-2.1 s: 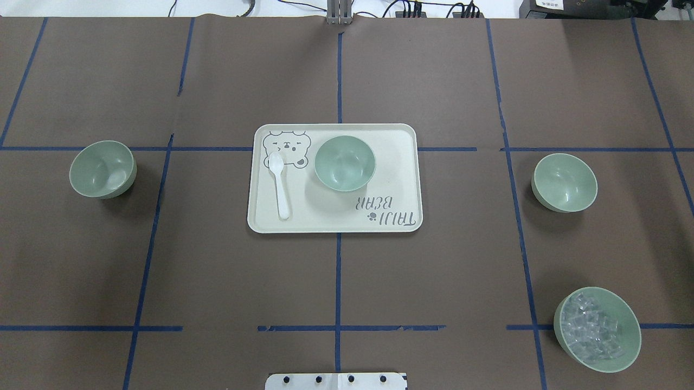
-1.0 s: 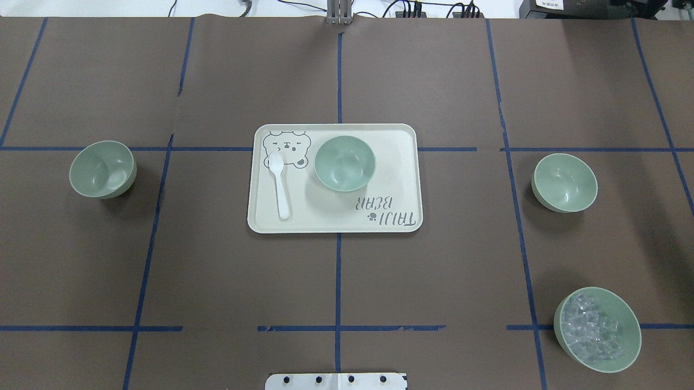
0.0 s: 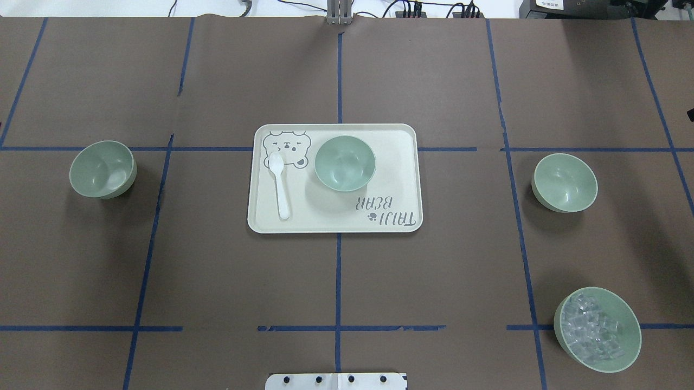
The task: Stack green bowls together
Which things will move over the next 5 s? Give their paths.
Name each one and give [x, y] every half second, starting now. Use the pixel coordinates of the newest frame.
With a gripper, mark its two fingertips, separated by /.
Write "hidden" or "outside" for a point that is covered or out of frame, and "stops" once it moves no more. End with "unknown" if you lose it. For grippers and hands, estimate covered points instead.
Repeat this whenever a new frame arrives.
empty green bowl: [103, 169] [103, 169] [103, 169] [103, 170] [120, 156] [200, 126] [307, 109] [346, 143] [345, 157] stops
robot's left gripper: outside [25, 153]/[62, 153] [57, 166]/[82, 166] [73, 167]/[74, 167] [85, 158]/[86, 158] [162, 107]/[163, 106] [274, 112]/[275, 112] [316, 154]/[318, 154] [314, 161]/[315, 161] [311, 164]/[314, 163] [249, 139]/[287, 134]

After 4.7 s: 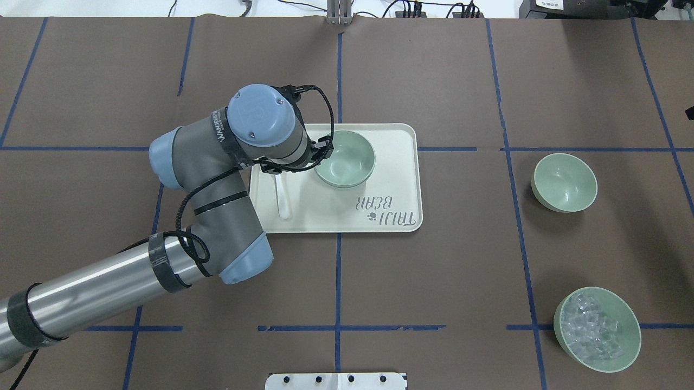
empty green bowl: [564, 182] [564, 182] [564, 182] [564, 182] [563, 183] [562, 184] [561, 185] [538, 169] [455, 155] [368, 144] [351, 146]
robot's left gripper: [296, 164]/[315, 158] [192, 110]/[234, 111] outside/[25, 82] outside outside outside outside outside outside stops
robot's right gripper: [689, 115]/outside [676, 116]/outside [664, 115]/outside [648, 124]/[686, 116] [584, 149]/[620, 142] [557, 168]/[587, 163] [576, 183]/[585, 180] [564, 170]/[565, 170] [481, 138]/[483, 138] [391, 151]/[393, 151] [370, 154]/[372, 154]

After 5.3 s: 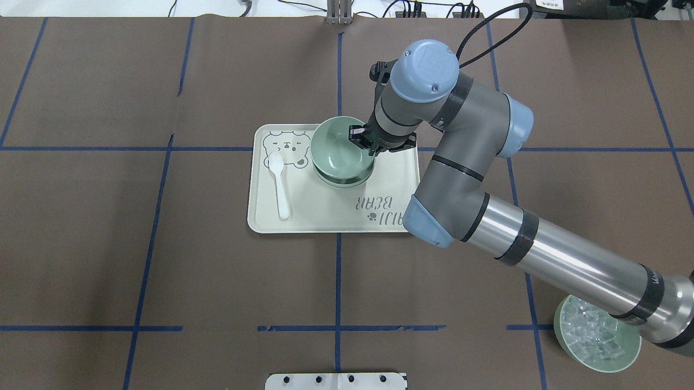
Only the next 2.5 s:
robot's right gripper: [371, 153]/[373, 153] [370, 159]/[373, 160] [364, 142]/[398, 146] [458, 87]/[500, 83] [641, 79]/[680, 67] outside

